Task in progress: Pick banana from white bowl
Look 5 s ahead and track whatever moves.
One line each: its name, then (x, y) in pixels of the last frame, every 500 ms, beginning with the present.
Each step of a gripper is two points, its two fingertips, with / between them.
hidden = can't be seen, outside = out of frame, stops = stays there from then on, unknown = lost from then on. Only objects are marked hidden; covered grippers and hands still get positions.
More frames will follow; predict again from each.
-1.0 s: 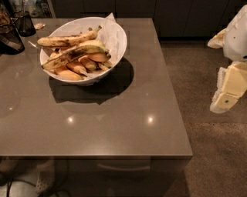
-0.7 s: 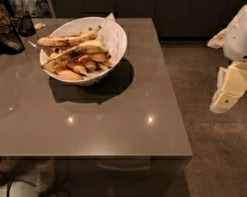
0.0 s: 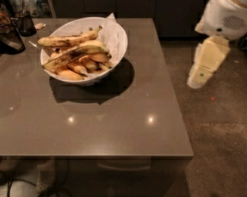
robot gripper with cream fingers: (194, 86)/(197, 30) (176, 78)/(182, 24) (159, 70)/(167, 19) (139, 69)/(148, 18) (133, 70)/(141, 19) (122, 76)/(128, 23) (113, 73)/(119, 20) (106, 64)/(113, 15) (95, 51)/(102, 8) (93, 50)/(100, 20) (93, 52)/(99, 31)

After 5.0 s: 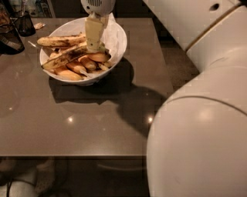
long brown-streaked banana: (75, 55) (75, 55) (75, 55) (75, 55) (75, 55) (75, 54) (75, 54) (75, 54) (76, 53) (75, 55) (76, 60)
robot gripper with cream fingers: (93, 52)/(99, 31) (92, 53)/(97, 35) (92, 55)/(96, 38) (91, 56)/(95, 40) (92, 55)/(94, 43) (92, 55)/(94, 43) (92, 54)/(94, 42) (92, 52)/(95, 41) (92, 52)/(96, 40) (90, 53)/(94, 41) (93, 60)/(96, 47)

